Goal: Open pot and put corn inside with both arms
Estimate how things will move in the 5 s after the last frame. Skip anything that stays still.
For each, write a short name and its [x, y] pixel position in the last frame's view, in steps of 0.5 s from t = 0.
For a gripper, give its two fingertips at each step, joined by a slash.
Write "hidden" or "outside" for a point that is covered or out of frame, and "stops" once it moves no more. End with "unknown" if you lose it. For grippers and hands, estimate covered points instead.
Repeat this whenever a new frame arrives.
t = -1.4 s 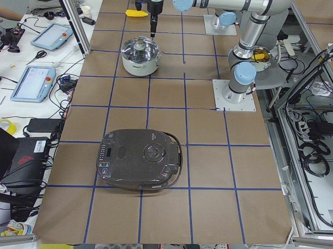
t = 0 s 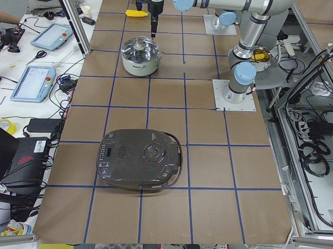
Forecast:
glass pot lid: [140, 49] [140, 49] [140, 49] [140, 49] [140, 49] [140, 49] [140, 49] [140, 49] [140, 49] [136, 52] [131, 56]
left gripper: [153, 37]/[153, 34] [153, 38]/[153, 35] [153, 38]/[153, 35] [148, 41]/[148, 38] [141, 45]/[141, 41] [137, 45]/[137, 41] [138, 47]/[138, 43] [138, 49]/[138, 45] [139, 48]/[139, 46] [135, 51]/[135, 48] [130, 54]/[130, 51]

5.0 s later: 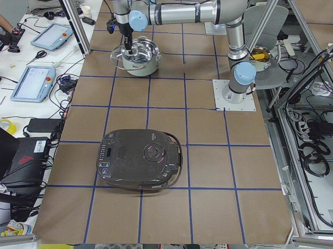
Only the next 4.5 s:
glass pot lid: [131, 56] [130, 71] [135, 90] [140, 102] [142, 104] stops
yellow corn cob: hidden [126, 7] [130, 21] [135, 37] [138, 47] [140, 55] stops
left gripper: [130, 54]/[130, 51] [128, 69]/[128, 66] [133, 89]/[133, 86] [138, 101]/[138, 98] [140, 104]/[140, 100] [142, 99]/[142, 95] [142, 74]/[142, 70] [143, 50]/[143, 46] [147, 38]/[147, 35] [152, 32]/[152, 29]
right gripper: outside [129, 9]/[129, 6] [132, 23]/[132, 20] [137, 39]/[137, 35] [139, 47]/[139, 44] [140, 53]/[140, 50] outside outside outside outside

